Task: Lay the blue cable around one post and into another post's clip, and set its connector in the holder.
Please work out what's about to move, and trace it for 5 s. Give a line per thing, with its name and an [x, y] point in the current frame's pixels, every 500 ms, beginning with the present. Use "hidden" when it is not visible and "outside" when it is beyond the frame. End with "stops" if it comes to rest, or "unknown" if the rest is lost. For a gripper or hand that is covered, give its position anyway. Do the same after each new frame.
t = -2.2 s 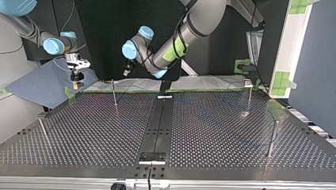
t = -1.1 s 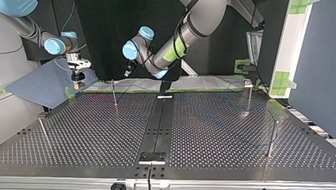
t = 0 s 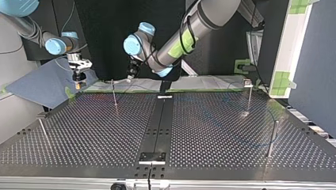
robot's left gripper: [130, 79] [136, 81] [140, 78] [145, 76] [150, 76] [156, 70] [164, 63] [176, 58] [184, 49] [191, 39] [193, 33]
robot's right gripper: [81, 85] [82, 86] [83, 86] [83, 86] [84, 87] [85, 87] [86, 87] [86, 86] [86, 87] [80, 90] [80, 95]

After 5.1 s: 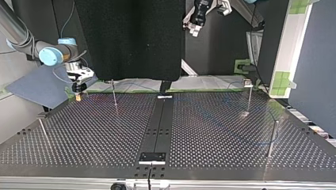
blue cable: [199, 110] [193, 111] [188, 111] [186, 112] stops
robot's right gripper: [81, 96] [83, 104] [69, 110] [49, 111] [44, 102] [38, 100] [42, 104] [45, 105] [42, 104] [44, 106] [37, 106]

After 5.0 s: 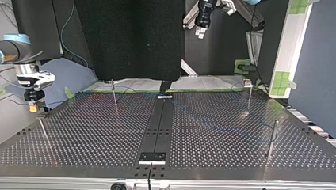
robot's right gripper: [37, 106] [43, 107] [43, 110] [42, 112] [43, 112] [43, 112] [43, 113] [43, 113] [42, 113] [42, 113] [39, 113]

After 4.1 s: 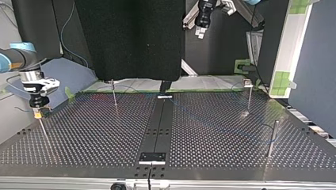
robot's left gripper: [199, 35] [199, 35] [199, 35] [199, 35] [199, 35] [199, 35] [199, 35] [201, 37] [204, 43] stops
robot's right gripper: [42, 113] [42, 113] [39, 113] [34, 112] [26, 106] [21, 99] [28, 91] [48, 90] [65, 94] [81, 90] [100, 85]

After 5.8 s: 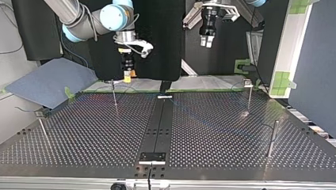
robot's left gripper: [206, 45] [207, 47] [215, 45] [213, 46] stops
robot's right gripper: [130, 76] [147, 65] [145, 53] [143, 56] [149, 53] stops

